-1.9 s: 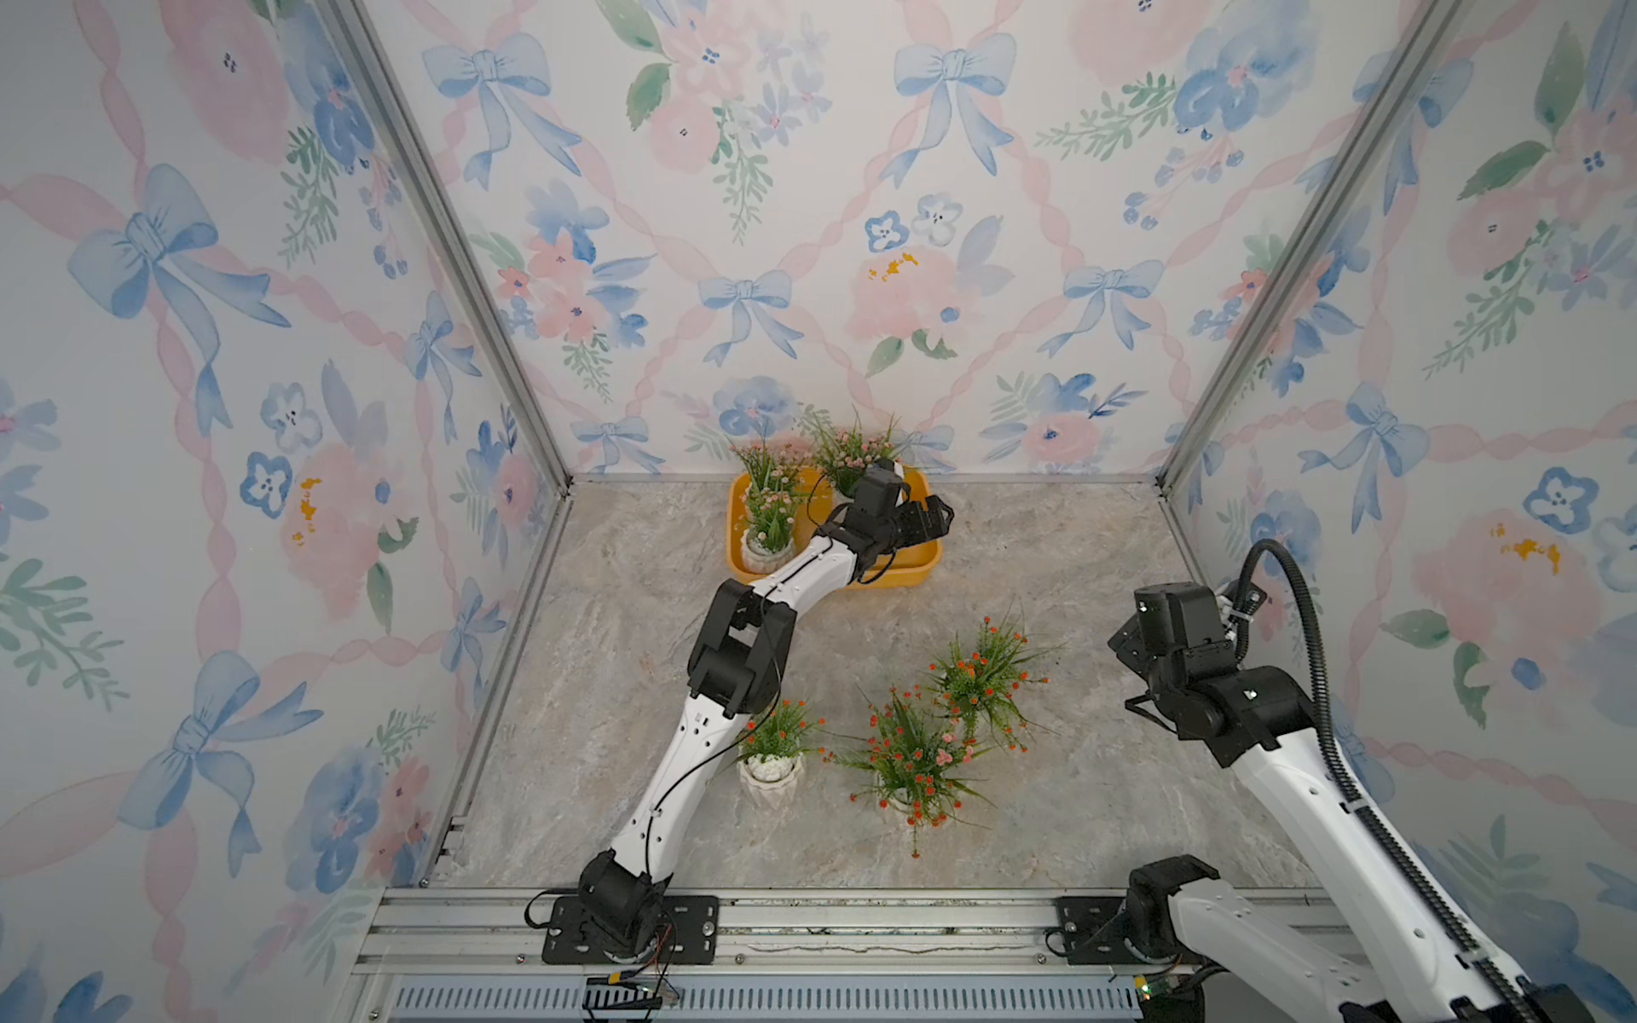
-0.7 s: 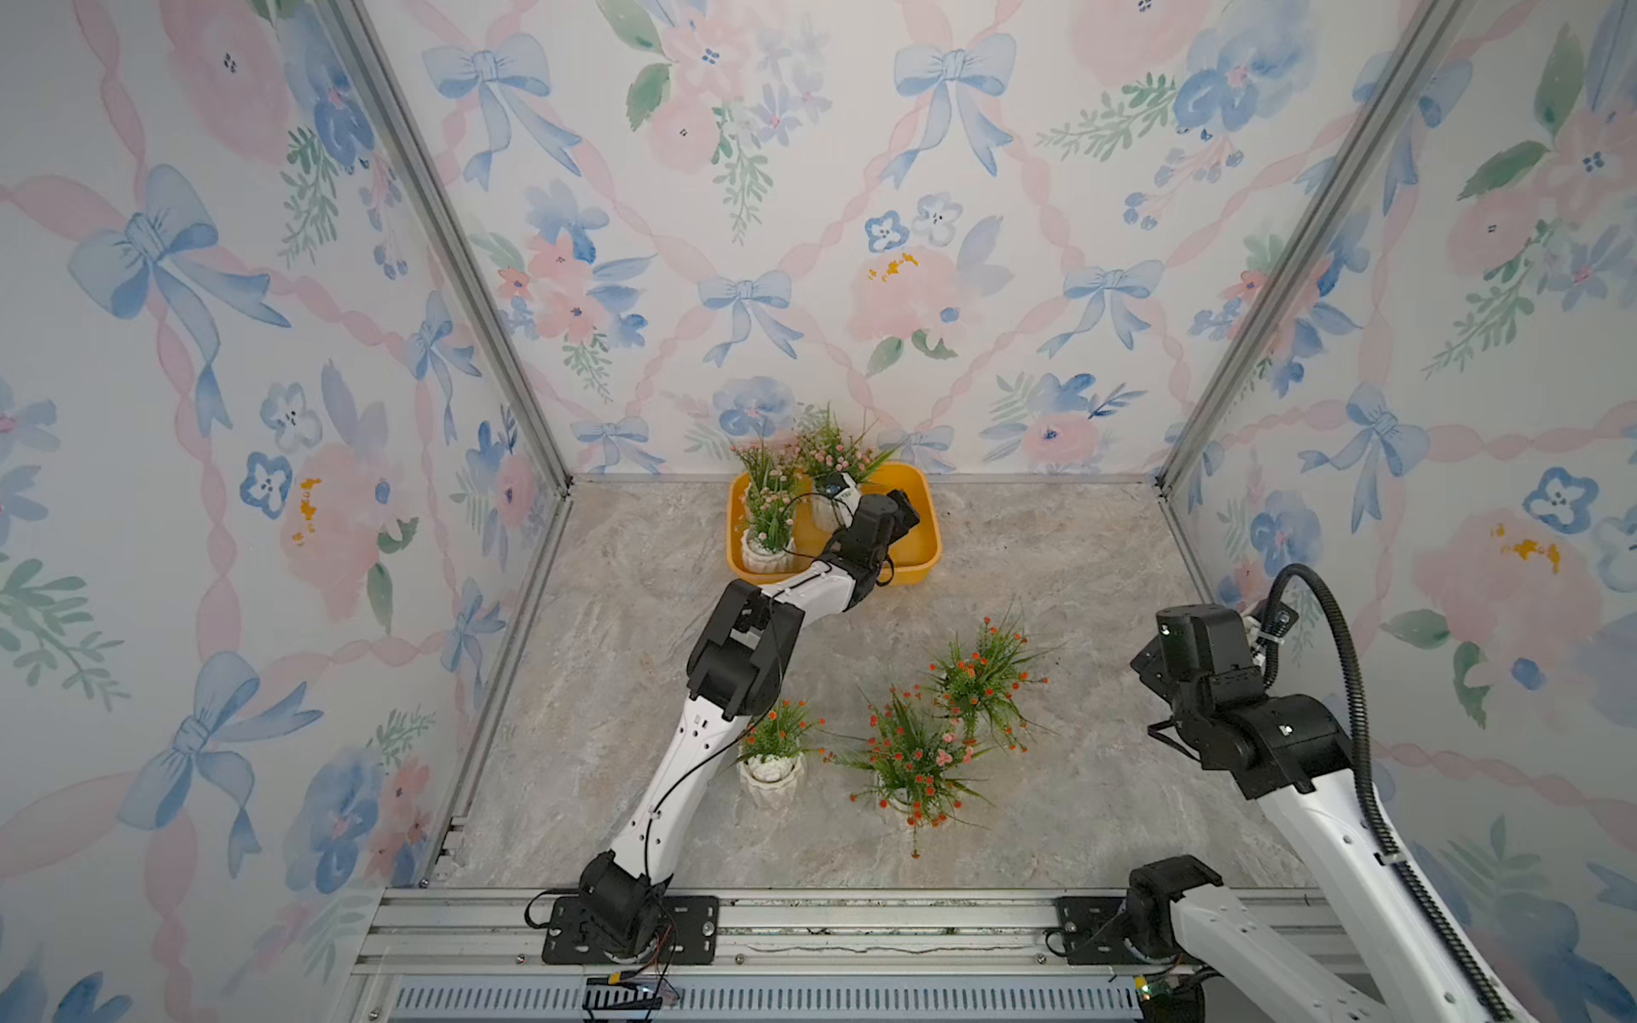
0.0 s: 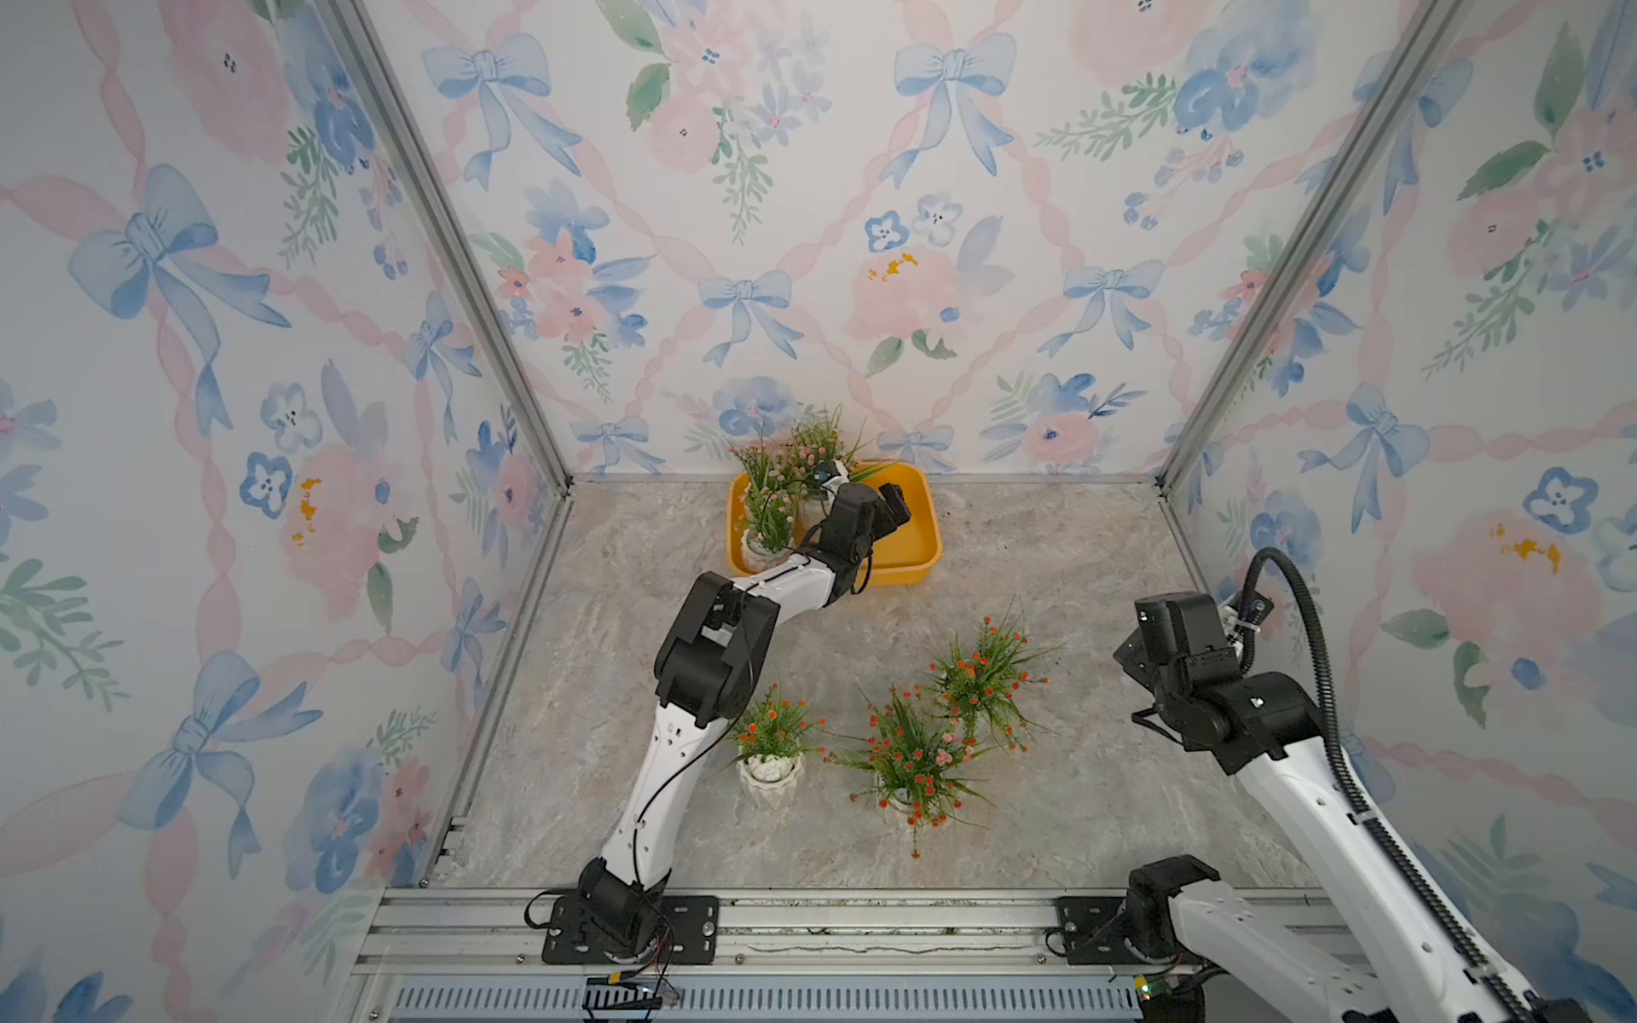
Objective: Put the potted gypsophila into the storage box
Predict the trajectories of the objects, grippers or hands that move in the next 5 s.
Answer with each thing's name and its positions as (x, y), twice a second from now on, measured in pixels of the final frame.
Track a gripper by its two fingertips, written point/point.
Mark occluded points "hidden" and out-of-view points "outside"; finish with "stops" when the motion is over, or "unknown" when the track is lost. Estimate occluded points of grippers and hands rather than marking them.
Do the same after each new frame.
yellow storage box: (834, 527) (834, 527) (834, 527) (835, 533) (854, 549) (878, 568) stops
small green potted plant: (767, 535) (767, 535) (767, 535) (769, 538) (787, 555) (809, 571) stops
grassy potted plant: (765, 476) (765, 476) (765, 476) (769, 479) (792, 495) (814, 509) stops
pink-flowered potted plant: (818, 465) (818, 465) (819, 466) (828, 472) (850, 495) (872, 514) stops
left gripper: (895, 488)/(908, 517) (918, 507)/(918, 535) (920, 547)/(912, 575) (948, 582)/(936, 608) (978, 605)/(964, 630) (1012, 618)/(997, 646) (1003, 563)/(992, 595) (972, 512)/(966, 546) (933, 485)/(928, 522) (920, 474)/(915, 515) (910, 449)/(906, 490)
right gripper: (1136, 627)/(1113, 655) (1100, 614)/(1079, 642) (1094, 611)/(1071, 642) (1088, 616)/(1064, 647) (1095, 644)/(1070, 678) (1100, 672)/(1074, 708) (1058, 667)/(1038, 700) (1028, 661)/(1011, 693) (1006, 666)/(994, 695) (990, 673)/(983, 698) (991, 669)/(989, 687)

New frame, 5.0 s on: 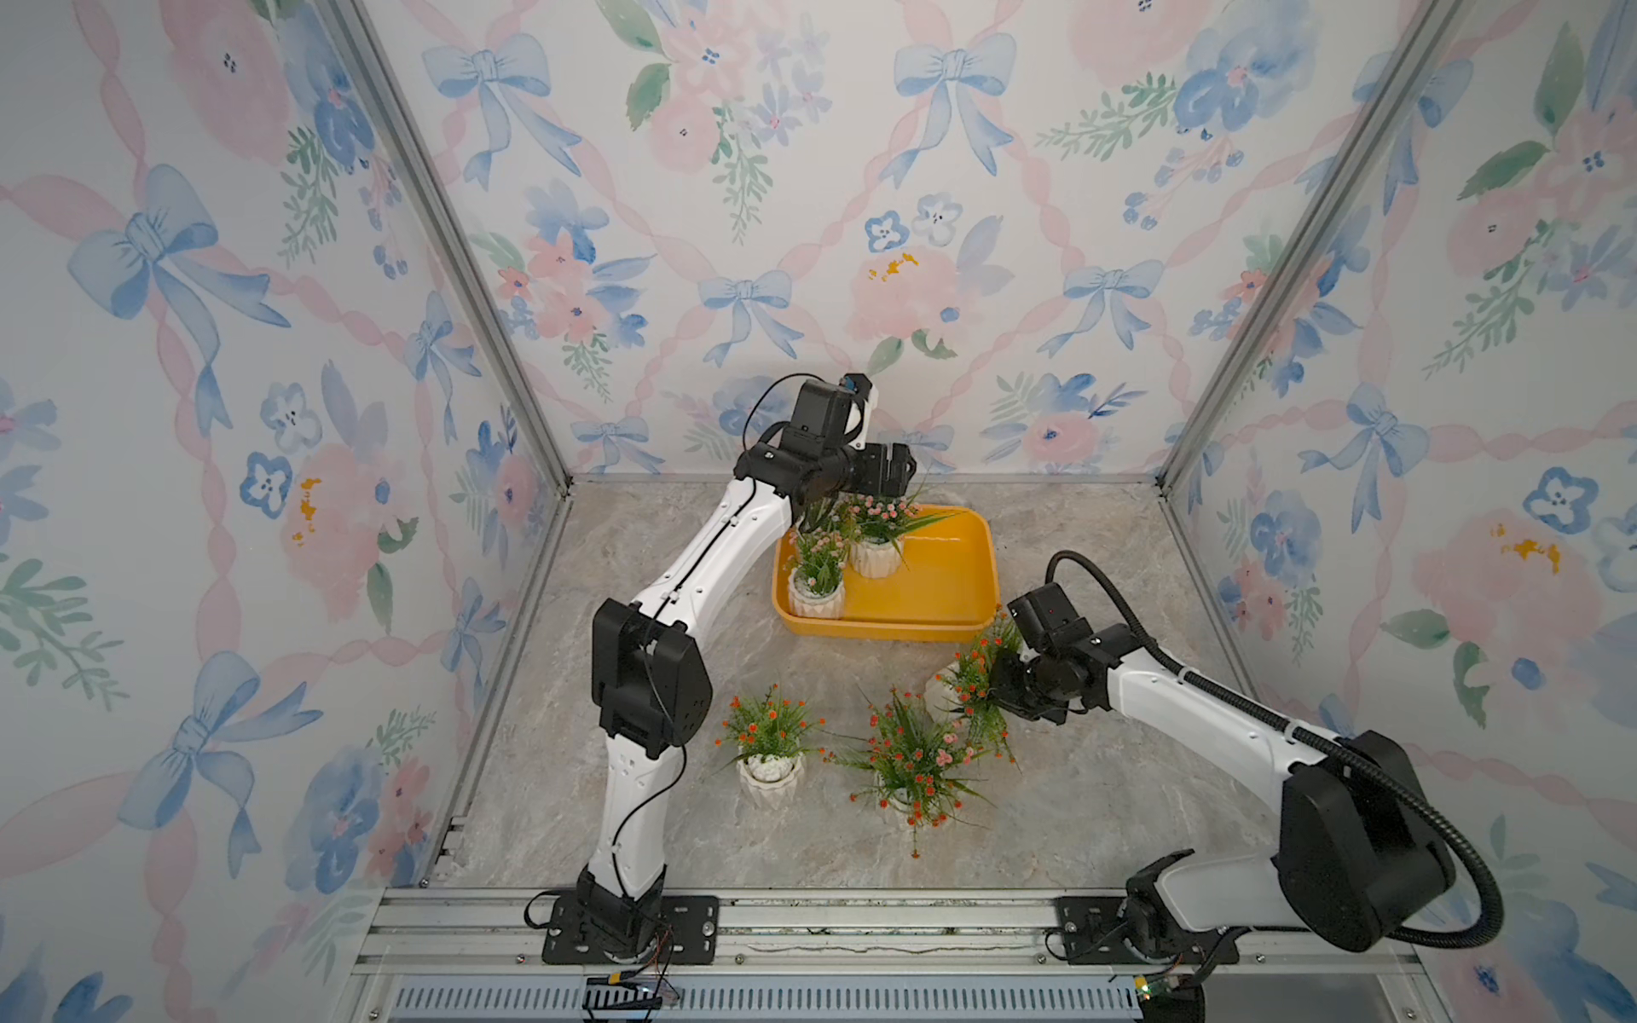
bushy red-flowered potted plant: (969, 685) (951, 633) (923, 588) (883, 564) (873, 569) stops
left gripper: (913, 450)/(908, 491) (873, 427)/(871, 470) (839, 418)/(839, 461) (821, 433)/(821, 477) (817, 443)/(819, 487) (809, 455)/(812, 499) (806, 460)/(808, 503) (803, 458)/(808, 502) (794, 469)/(806, 510) (793, 511)/(804, 554) (795, 542)/(801, 587)
right gripper: (992, 673)/(990, 691) (971, 620)/(970, 638) (941, 575)/(941, 593) (899, 551)/(899, 569) (885, 555)/(885, 573) (878, 552)/(878, 576) (900, 544)/(898, 582) (956, 567)/(947, 607) (980, 628)/(972, 669) (993, 698)/(986, 739) (986, 755)/(978, 796)

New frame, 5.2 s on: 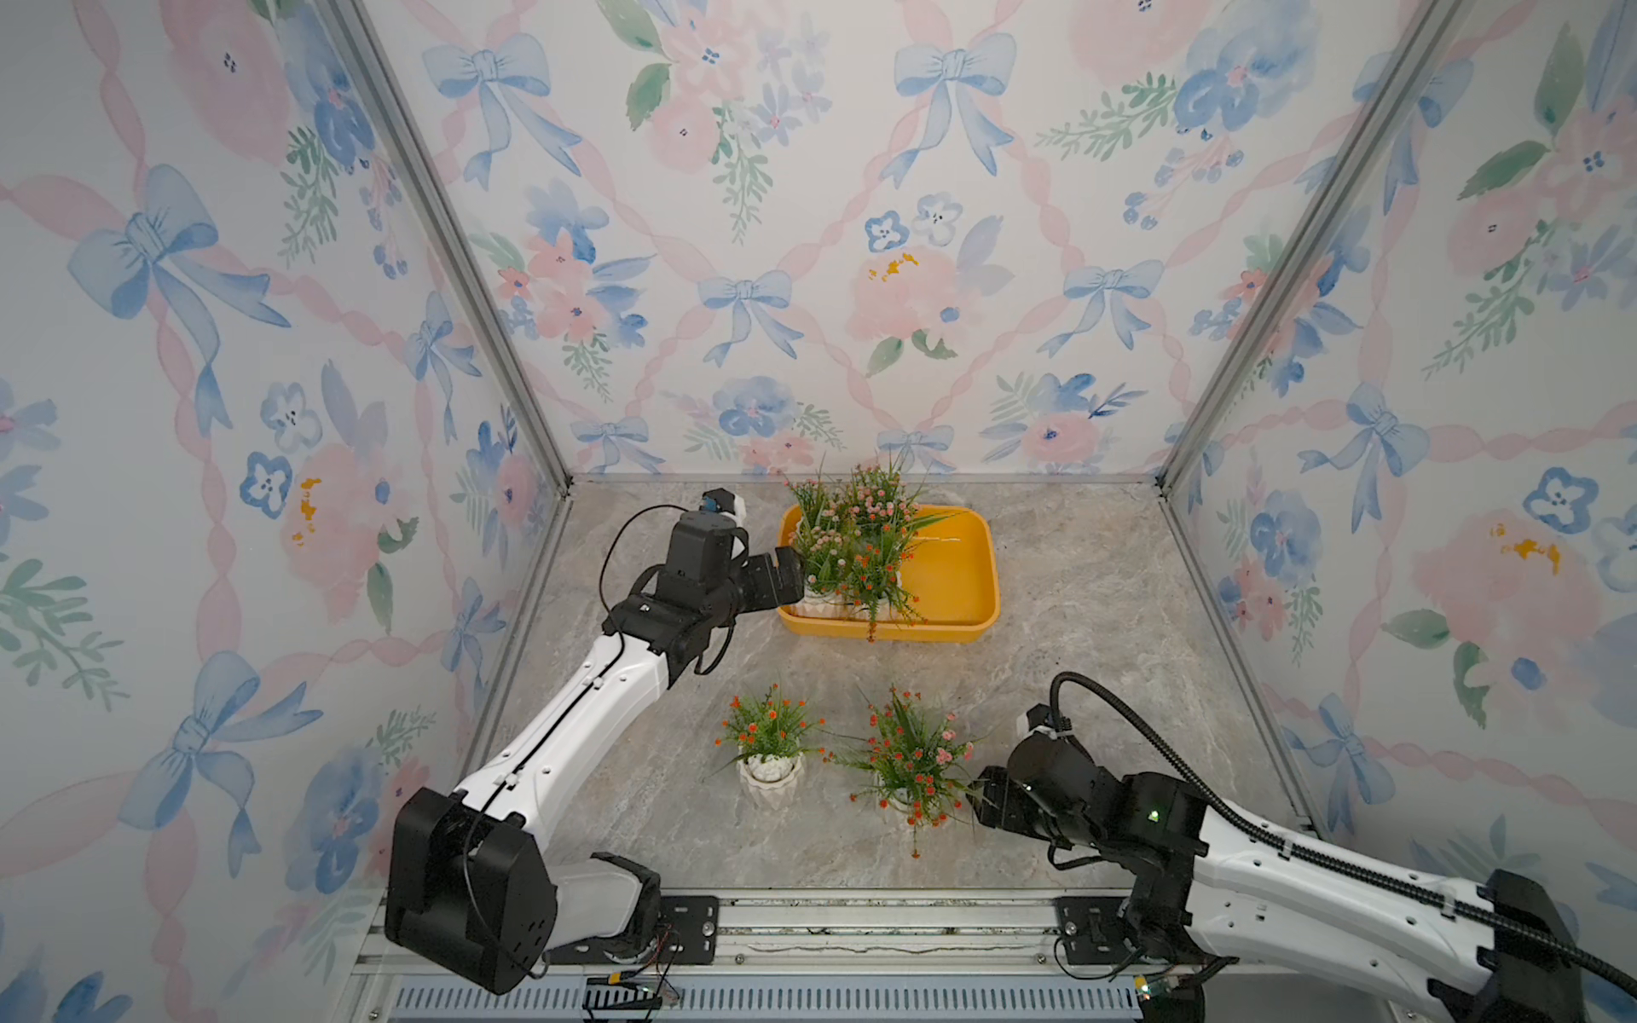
bushy red-flowered potted plant: (911, 765) (911, 765) (906, 763) (905, 761) (901, 759) (898, 755) (908, 743) (945, 655) (967, 556) (952, 527) (941, 524)
left gripper: (795, 550)/(801, 596) (790, 575)/(790, 621) (788, 588)/(788, 634) (786, 594)/(786, 640) (781, 598)/(781, 644) (773, 600)/(773, 646) (766, 597)/(767, 643) (757, 587)/(761, 633) (747, 578)/(757, 623) (732, 569)/(748, 613) (725, 588)/(741, 628)
right gripper: (980, 772)/(972, 813) (967, 780)/(959, 818) (954, 778)/(944, 816) (945, 774)/(935, 813) (926, 759)/(918, 793) (908, 744)/(905, 769) (915, 728)/(915, 748) (964, 644)/(964, 665) (989, 552)/(989, 572) (970, 518)/(970, 539) (957, 514)/(957, 534)

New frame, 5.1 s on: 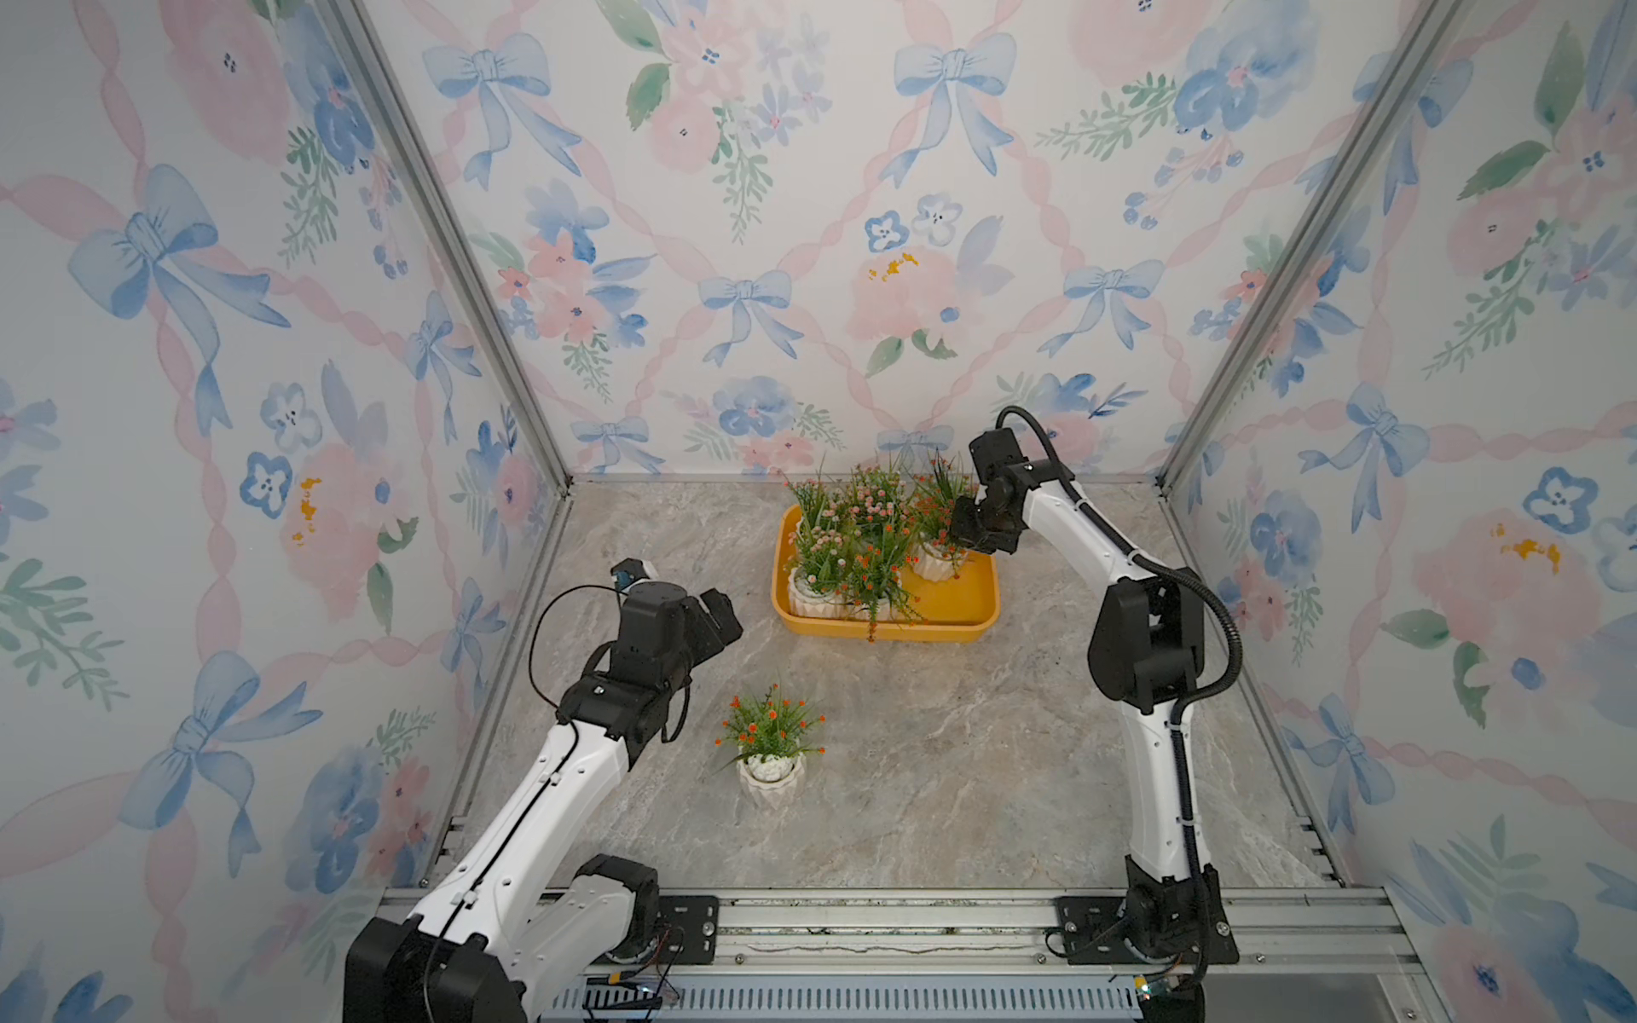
small orange-flowered potted plant: (770, 747) (770, 747) (770, 747) (770, 747) (770, 747) (770, 747) (778, 747) (825, 728) (885, 710) (930, 696) (935, 693)
left gripper: (724, 593)/(739, 632) (724, 598)/(739, 639) (720, 619)/(735, 660) (717, 645)/(730, 686) (708, 676)/(724, 714) (708, 716)/(724, 752) (739, 754)/(746, 790) (794, 733)/(795, 771) (852, 715)/(852, 755) (892, 692)/(890, 738) (867, 673)/(869, 721)
right gripper: (954, 514)/(954, 535) (952, 504)/(949, 529) (952, 490)/(946, 525) (982, 478)/(972, 519) (1030, 511)/(1012, 551) (1073, 560)/(1053, 597) (1084, 574)/(1066, 610) (1070, 588)/(1050, 632) (1060, 614)/(1040, 660) (1029, 652)/(1013, 698) (988, 664)/(977, 712)

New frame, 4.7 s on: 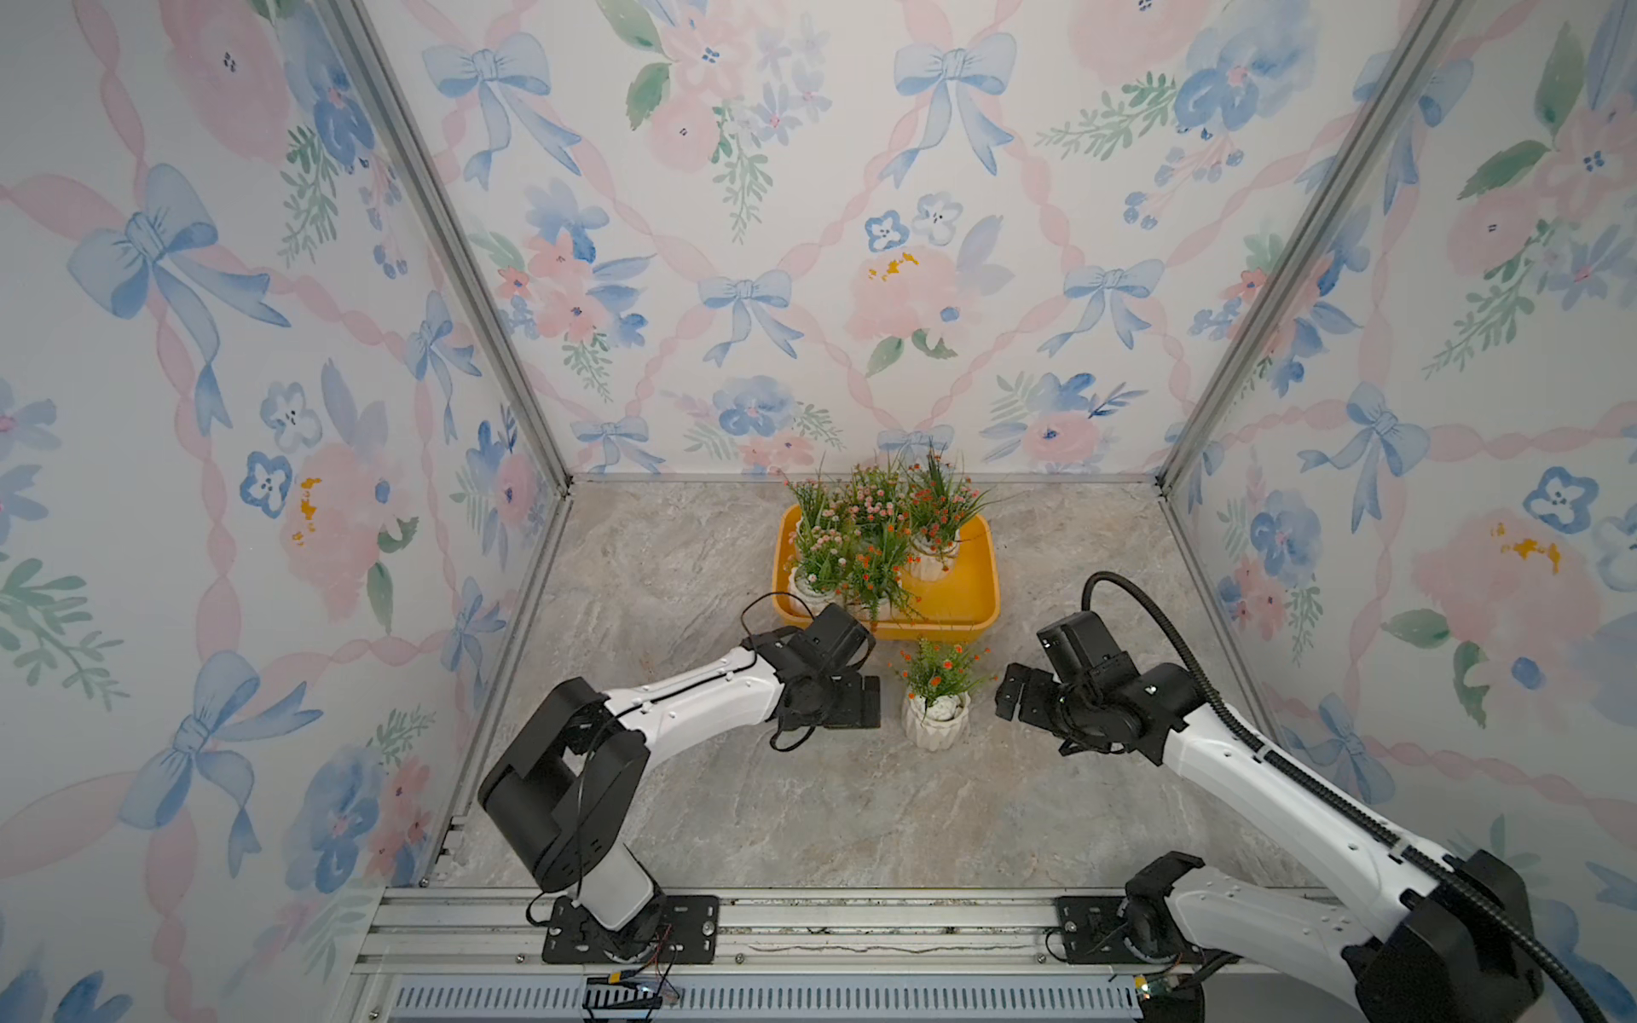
small orange-flowered potted plant: (936, 693) (934, 693) (935, 694) (939, 695) (944, 683) (964, 642) (965, 582) (953, 562) (944, 570) stops
left gripper: (880, 678)/(880, 726) (855, 669)/(859, 716) (838, 664)/(844, 710) (828, 663)/(836, 709) (821, 664)/(827, 710) (810, 658)/(817, 704) (793, 653)/(804, 698) (776, 649)/(790, 693) (767, 647)/(784, 691) (762, 651)/(780, 694) (757, 657)/(775, 701)
right gripper: (1008, 665)/(995, 714) (971, 663)/(962, 710) (956, 667)/(951, 707) (959, 677)/(957, 703) (959, 667)/(958, 690) (979, 628)/(979, 651) (980, 569)/(980, 592) (965, 549)/(965, 572) (951, 554)/(951, 579) stops

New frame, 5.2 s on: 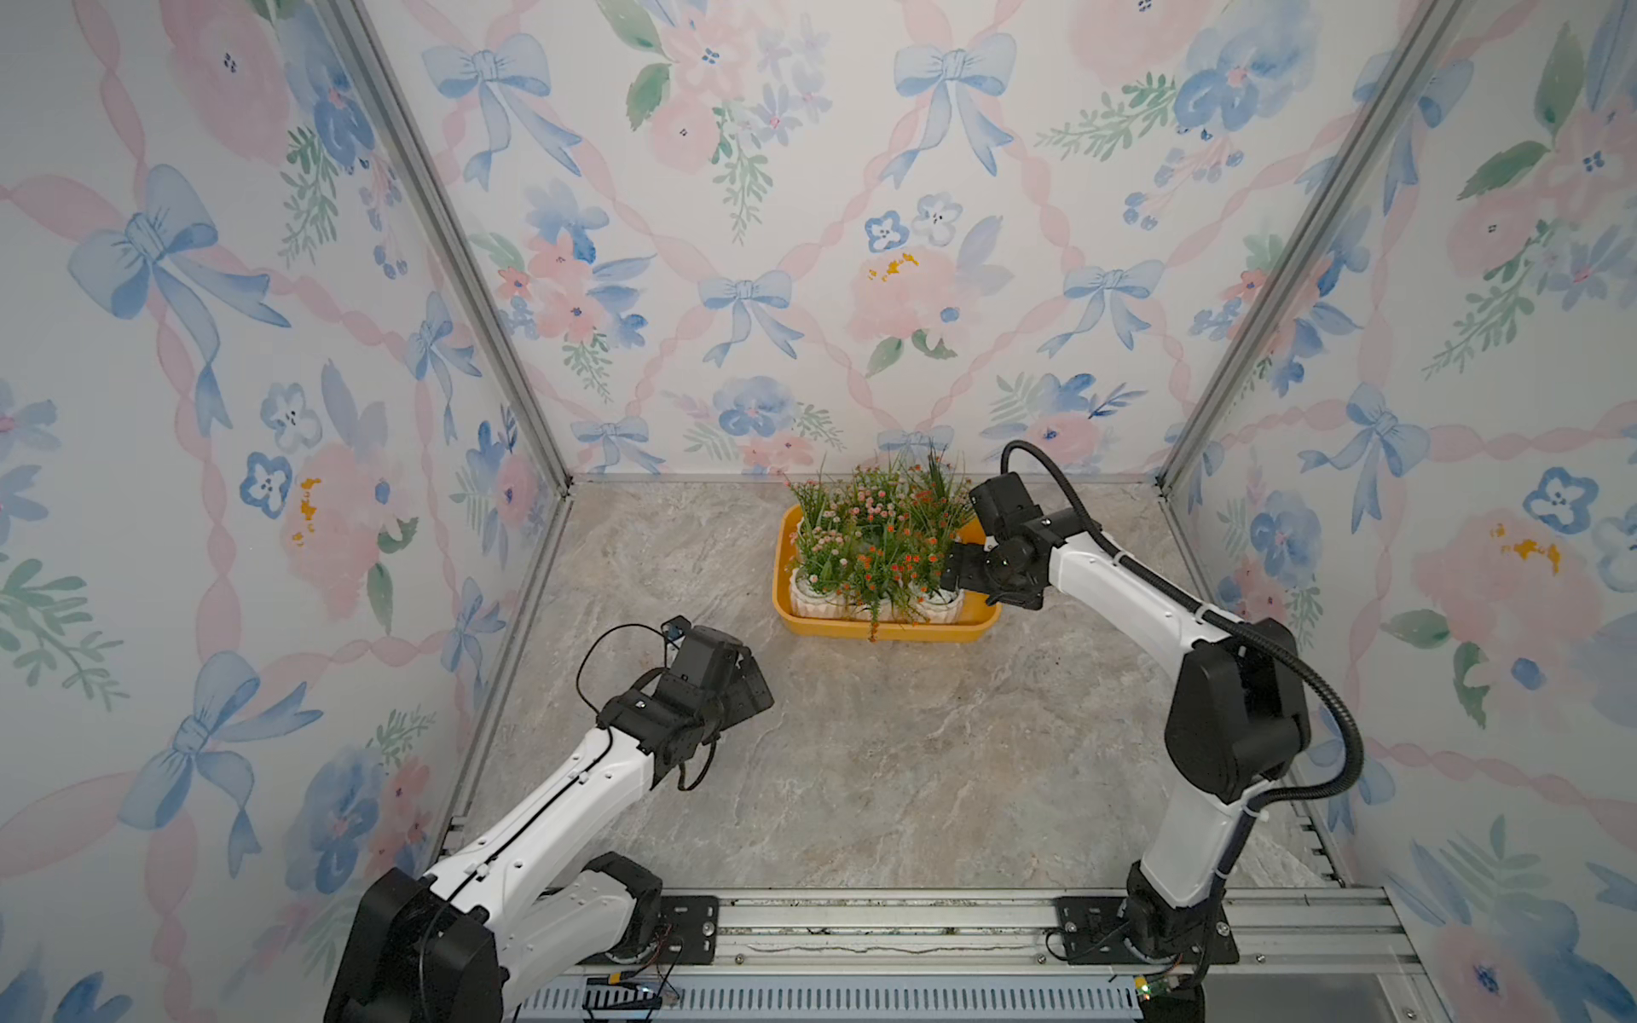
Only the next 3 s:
left gripper: (754, 660)/(773, 703) (698, 591)/(716, 634) (660, 611)/(706, 626) (624, 628)/(696, 618) stops
right gripper: (949, 545)/(941, 586) (1072, 570)/(1054, 616) (1100, 621)/(1084, 664) (1123, 666)/(1111, 707) (1093, 644)/(1080, 683) (1063, 637)/(1056, 683) (1056, 637)/(1051, 683)

